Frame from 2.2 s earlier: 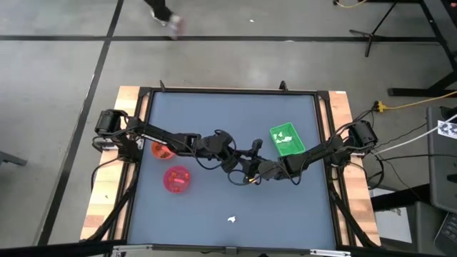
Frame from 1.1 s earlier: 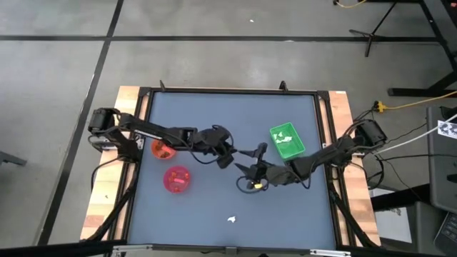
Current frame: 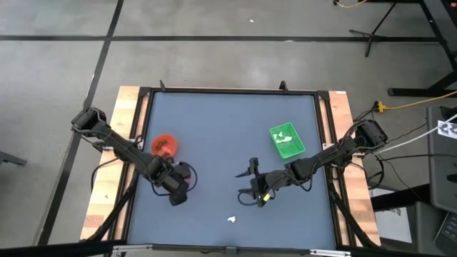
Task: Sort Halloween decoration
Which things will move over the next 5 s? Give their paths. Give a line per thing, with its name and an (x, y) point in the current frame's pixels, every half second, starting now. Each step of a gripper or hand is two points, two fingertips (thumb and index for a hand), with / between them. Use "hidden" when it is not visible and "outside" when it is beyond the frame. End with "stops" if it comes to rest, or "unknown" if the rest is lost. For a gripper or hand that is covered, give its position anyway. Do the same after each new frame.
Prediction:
robot's right gripper: (238, 190)/(236, 177) (238, 191)/(236, 178) (249, 212)/(244, 199) (248, 219)/(244, 205) (252, 214)/(249, 201) (253, 216)/(248, 203) (236, 227)/(231, 213) (232, 228)/(228, 215) (234, 224)/(230, 211) stops

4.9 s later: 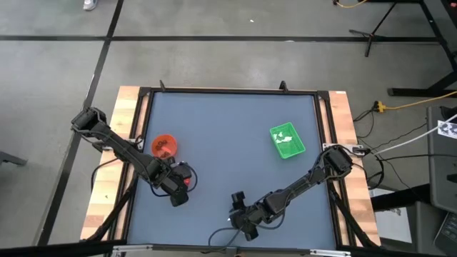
passerby's hand: outside outside outside outside (137, 6)/(134, 10) (135, 8)/(131, 13) (186, 20)/(182, 24) (237, 31)/(234, 36) (278, 41)/(275, 45) outside outside
robot's right gripper: (234, 224)/(230, 211) (233, 222)/(231, 214) (233, 221)/(231, 215) (232, 221)/(231, 215) (232, 221)/(231, 215) (230, 222)/(228, 216) (230, 222)/(228, 216) (228, 214)/(226, 208) (226, 205)/(225, 199) (227, 205)/(226, 199) (239, 193)/(238, 187)

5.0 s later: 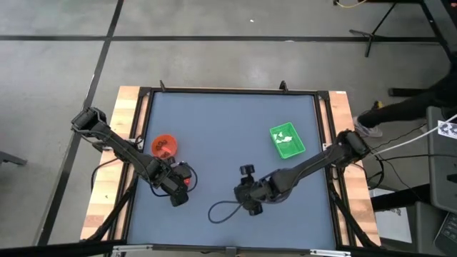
robot's left gripper: (182, 180)/(185, 187) (183, 180)/(185, 187) (183, 180)/(185, 187) (183, 180)/(185, 187) (183, 180)/(185, 187) (183, 180)/(185, 187) (189, 180)/(191, 186) (217, 169)/(218, 176) (231, 146)/(232, 154) (213, 122)/(213, 128) (175, 113)/(175, 113)
robot's right gripper: (239, 193)/(238, 187) (261, 171)/(260, 165) (275, 148)/(275, 142) (290, 140)/(291, 134) (290, 141)/(291, 135) (290, 143)/(292, 133) (293, 143)/(295, 132) (280, 136)/(280, 133) (244, 124)/(244, 124) (229, 116)/(229, 115) (266, 121)/(266, 120)

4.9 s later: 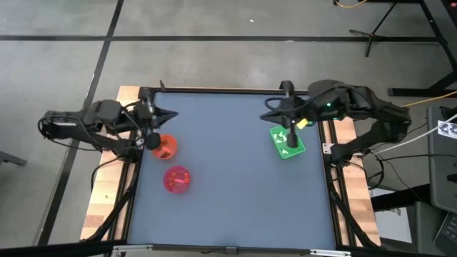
robot's left gripper: (179, 113)/(179, 113) (165, 117)/(165, 117) (173, 128)/(173, 128) (171, 131)/(171, 131) (177, 137)/(177, 137) (179, 135)/(179, 135) stops
robot's right gripper: (260, 118)/(260, 118) (282, 130)/(282, 129) (294, 139)/(294, 138) (294, 143)/(293, 143) (287, 148)/(287, 148) stops

